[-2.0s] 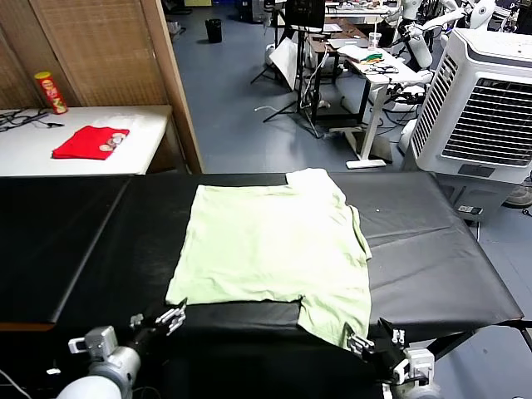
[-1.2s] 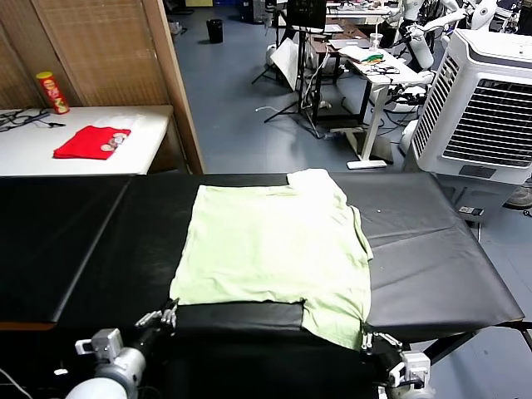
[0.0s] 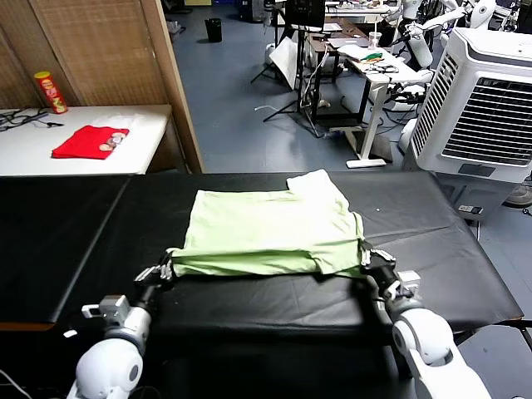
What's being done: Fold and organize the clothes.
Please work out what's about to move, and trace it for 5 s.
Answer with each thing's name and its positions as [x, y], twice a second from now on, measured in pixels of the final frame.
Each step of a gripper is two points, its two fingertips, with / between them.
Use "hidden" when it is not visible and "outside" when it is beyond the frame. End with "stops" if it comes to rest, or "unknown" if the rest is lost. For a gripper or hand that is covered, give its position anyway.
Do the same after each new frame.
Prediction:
light green shirt: [275, 230] [275, 231] [274, 232] [274, 235] [272, 250] [272, 264] stops
robot's left gripper: [171, 255]/[174, 255] [163, 264]/[186, 263] [169, 277]/[196, 275] [179, 280]/[182, 280] [171, 303]/[174, 303] [154, 321]/[173, 323] [153, 265]/[186, 268] [171, 222]/[198, 220] [178, 217]/[202, 214] [190, 217]/[201, 216] [192, 215]/[194, 215]
robot's right gripper: [356, 233]/[353, 234] [370, 245]/[341, 251] [366, 264]/[347, 269] [364, 276]/[362, 276] [372, 300]/[370, 301] [383, 298]/[357, 305] [385, 214]/[352, 220] [359, 188]/[332, 192] [345, 194]/[320, 197] [333, 203]/[316, 205] [330, 196]/[328, 196]

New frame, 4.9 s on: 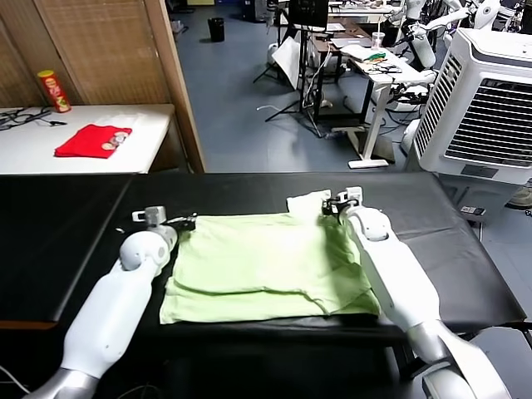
light green shirt: [273, 265] [272, 269] [270, 272] [270, 279] [270, 284] [270, 284] [270, 284] [269, 280] [267, 281] stops
robot's left gripper: [194, 217]/[196, 217] [185, 212]/[187, 212] [175, 235]/[178, 235] [169, 267]/[171, 267] [163, 285]/[175, 286] [155, 264]/[185, 263] [164, 268]/[189, 265] [175, 260]/[178, 260] [166, 261]/[169, 261] [152, 258]/[173, 257] [157, 282]/[187, 277]
robot's right gripper: [328, 199]/[327, 200] [338, 194]/[336, 194] [352, 226]/[350, 226] [354, 246]/[352, 246] [362, 250]/[343, 254] [366, 227]/[337, 233] [355, 237]/[338, 240] [348, 242]/[345, 242] [350, 245]/[346, 245] [368, 242]/[339, 246] [373, 242]/[342, 246]

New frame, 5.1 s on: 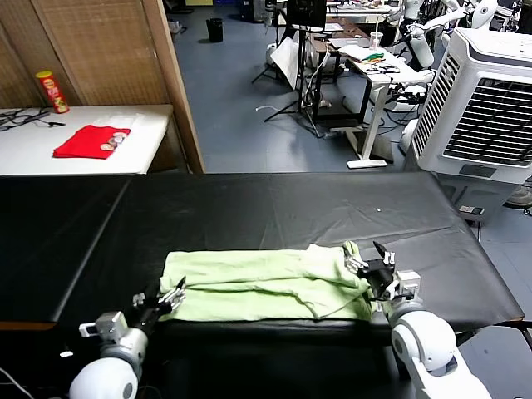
light green shirt: [266, 284] [269, 284] [244, 282] [219, 279] [238, 278] [247, 278] stops
robot's left gripper: [158, 285]/[187, 281] [171, 289]/[184, 287] [150, 278]/[154, 278] [124, 261]/[128, 261] [235, 268]/[238, 268] [266, 266]/[269, 266] [273, 266]/[280, 266] [247, 259]/[276, 257] [195, 266]/[224, 263] [193, 275]/[215, 265] [202, 282]/[213, 275]
robot's right gripper: [373, 242]/[342, 246] [370, 241]/[340, 245] [373, 239]/[342, 244] [373, 242]/[342, 247] [381, 250]/[349, 254] [379, 250]/[348, 254] [372, 248]/[341, 253] [332, 243]/[303, 254] [315, 243]/[288, 259] [316, 241]/[287, 255] [319, 239]/[289, 253]

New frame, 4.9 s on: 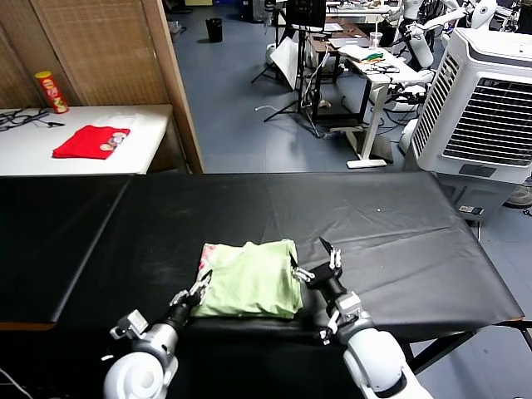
light green shirt: [249, 280] [226, 277] [130, 260] [118, 250] [167, 260] [191, 268] [195, 268] [223, 264] [254, 259] stops
robot's left gripper: [200, 283]/[214, 274] [187, 273]/[190, 272] [80, 243]/[85, 243] [114, 236]/[119, 236] [202, 252]/[206, 252] [233, 254]/[264, 262] [205, 255]/[238, 259] [184, 258]/[217, 260] [177, 262]/[210, 262] [145, 252]/[180, 250] [125, 257]/[162, 253]
robot's right gripper: [318, 240]/[288, 254] [324, 242]/[294, 255] [325, 245]/[295, 258] [330, 250]/[299, 262] [332, 253]/[302, 265] [302, 269]/[275, 279] [258, 280]/[236, 288] [269, 268]/[267, 269] [320, 247]/[299, 260] [273, 227]/[247, 244] [240, 234]/[217, 255]

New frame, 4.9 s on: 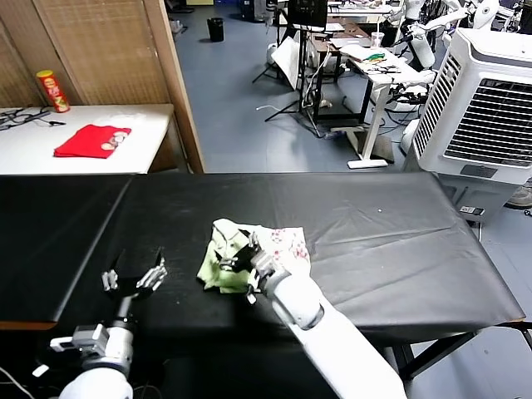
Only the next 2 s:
robot's left gripper: [126, 256]/[163, 253] [125, 257]/[162, 253] [134, 264]/[169, 261] [133, 294]/[169, 292] [130, 323]/[168, 320]
robot's right gripper: [238, 230]/[214, 250] [246, 234]/[224, 256] [289, 219]/[260, 235] [362, 273]/[327, 281] [378, 317]/[341, 323]

